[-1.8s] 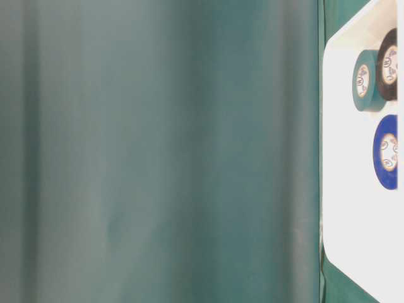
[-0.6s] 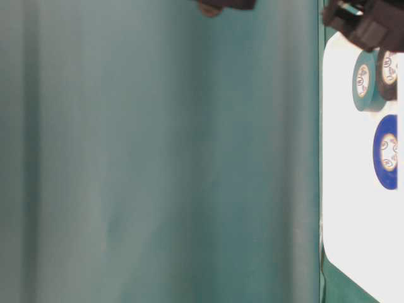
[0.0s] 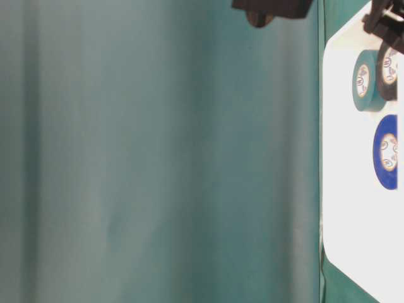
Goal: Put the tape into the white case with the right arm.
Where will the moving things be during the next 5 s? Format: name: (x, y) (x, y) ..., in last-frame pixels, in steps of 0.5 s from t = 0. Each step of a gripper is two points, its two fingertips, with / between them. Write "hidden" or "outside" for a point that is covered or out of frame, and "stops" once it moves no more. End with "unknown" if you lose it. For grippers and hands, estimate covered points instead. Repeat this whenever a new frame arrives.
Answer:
red tape roll: hidden hidden hidden hidden hidden hidden (354, 232) (322, 211) (326, 206) (343, 207) (363, 208)
robot's right gripper: outside outside outside outside outside outside (374, 232)/(367, 231) (335, 211)/(331, 209) (339, 213)/(335, 211) (349, 219)/(325, 207) (343, 150)/(317, 144)

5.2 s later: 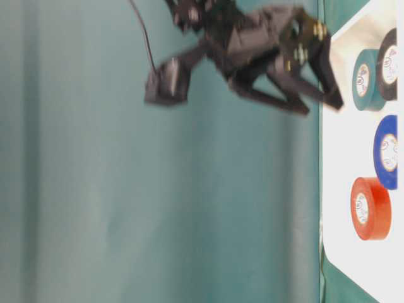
robot's right gripper: (340, 104)/(315, 104) (348, 6)/(321, 21) outside outside outside outside outside outside outside outside outside

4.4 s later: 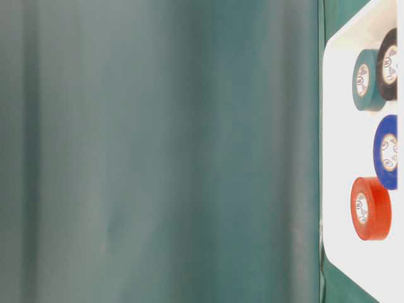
yellow tape roll: hidden hidden hidden hidden (403, 71) (395, 136) (387, 203) (361, 228) (356, 217) (378, 220) (395, 233)
robot's right gripper: outside outside outside outside outside outside outside (383, 223)/(375, 222) (375, 216)/(369, 214) (376, 216)/(362, 212) (396, 205)/(356, 197)

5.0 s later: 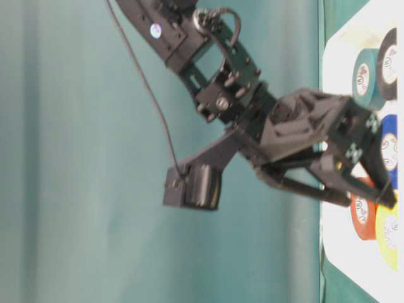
robot's right gripper: (395, 208)/(356, 199) (382, 69)/(344, 81) outside outside outside outside outside/(403, 24) outside outside outside outside

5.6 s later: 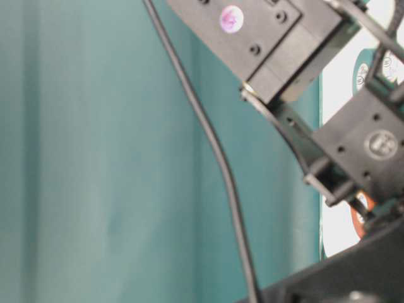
white tape roll: hidden hidden hidden hidden hidden (331, 262) (319, 228) (325, 167) (329, 142) (340, 141) (359, 142)
robot's right gripper: outside outside outside outside outside (333, 264)/(328, 261) (320, 239)/(316, 236) (332, 175)/(328, 174) (334, 139)/(331, 138) (343, 143)/(340, 142) (356, 145)/(327, 136)

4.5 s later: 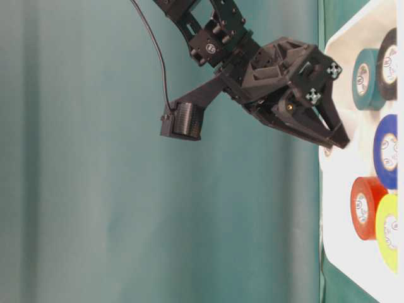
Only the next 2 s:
white tape roll: (338, 141) (357, 142) stops
robot's right gripper: (343, 143)/(340, 142) (356, 145)/(327, 136) (356, 117)/(328, 111) (346, 30)/(319, 37) outside

